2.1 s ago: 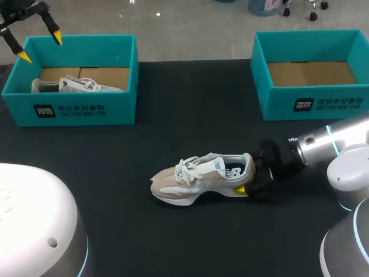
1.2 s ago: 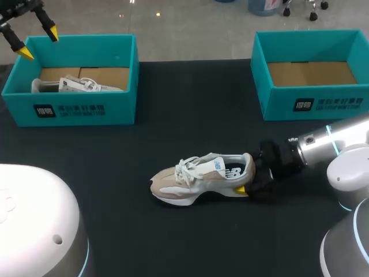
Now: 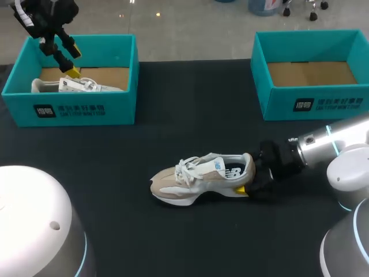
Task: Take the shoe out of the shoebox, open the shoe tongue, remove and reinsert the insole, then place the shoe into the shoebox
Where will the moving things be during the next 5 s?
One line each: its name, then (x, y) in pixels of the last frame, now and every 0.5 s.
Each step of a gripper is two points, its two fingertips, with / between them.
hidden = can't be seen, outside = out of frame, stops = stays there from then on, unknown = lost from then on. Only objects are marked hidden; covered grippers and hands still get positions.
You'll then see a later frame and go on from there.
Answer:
left gripper: (78, 77)/(81, 56) (97, 78)/(94, 67) (102, 81)/(123, 79) (124, 94)/(155, 94) (147, 108)/(179, 111) (154, 113)/(185, 116) (163, 124)/(196, 127) (177, 142)/(212, 145) (189, 153)/(226, 155) (192, 160)/(229, 162) (193, 164)/(230, 167)

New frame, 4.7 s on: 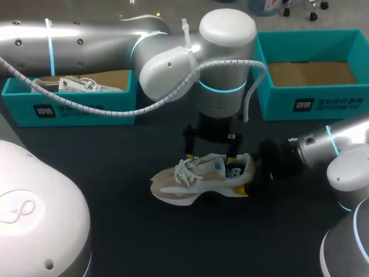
left gripper: (191, 162)/(228, 164) (194, 166)/(231, 169) (191, 166)/(228, 169) (188, 166)/(224, 169) (190, 164)/(225, 168) (195, 163)/(232, 167) (200, 166)/(234, 171) (193, 167)/(225, 175) (192, 165)/(213, 168) (194, 168)/(204, 168) (180, 168)/(193, 168)

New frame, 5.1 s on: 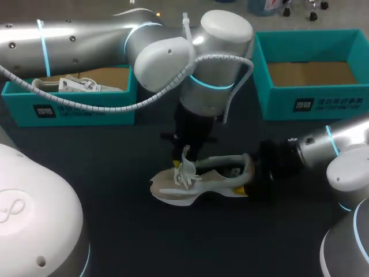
left gripper: (177, 168)/(190, 168) (164, 172)/(184, 170) (153, 177)/(172, 174) (146, 184)/(165, 179) (153, 174)/(178, 170) (156, 162)/(190, 161) (168, 144)/(199, 153) (189, 124)/(212, 145) (205, 120)/(217, 138) (213, 127)/(218, 139) (218, 133)/(222, 145)

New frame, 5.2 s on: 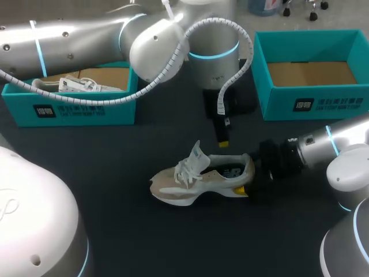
left gripper: (220, 136)/(224, 147) (224, 145)/(228, 156) (226, 156)/(229, 167) (224, 167)/(226, 177) (222, 173)/(224, 182) (221, 174)/(223, 184) (220, 174)/(222, 185) (220, 173)/(221, 183) stops

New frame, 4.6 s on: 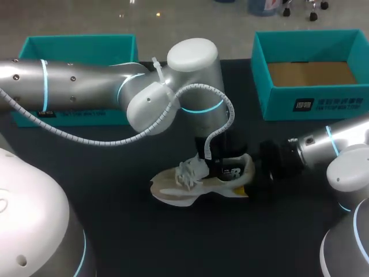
black and blue insole: (202, 179) (202, 179) (202, 179) (202, 179) (201, 179) (200, 178) (200, 176) (200, 175) (201, 173) (201, 167) (206, 167)
left gripper: (217, 173)/(217, 182) (218, 174)/(218, 183) (218, 174)/(219, 184) (216, 174)/(218, 183) (216, 174)/(217, 181) (214, 172)/(215, 176) (214, 169)/(213, 173) (215, 166)/(214, 170) (216, 160)/(214, 164) (211, 155)/(209, 159) (219, 155)/(217, 159)

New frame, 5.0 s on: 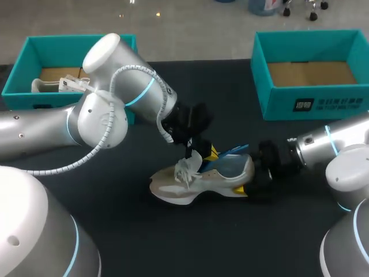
black and blue insole: (206, 167) (208, 168) (209, 170) (211, 171) (211, 172) (211, 172) (213, 171) (217, 168) (223, 164) (233, 156) (245, 143)
left gripper: (219, 155)/(217, 159) (224, 161)/(222, 164) (229, 166)/(228, 170) (235, 172)/(234, 175) (235, 173)/(234, 176) (235, 173)/(234, 176) (234, 170)/(233, 173) (237, 164)/(236, 167) (240, 154)/(239, 158) (247, 144)/(246, 148) (257, 126)/(256, 131)

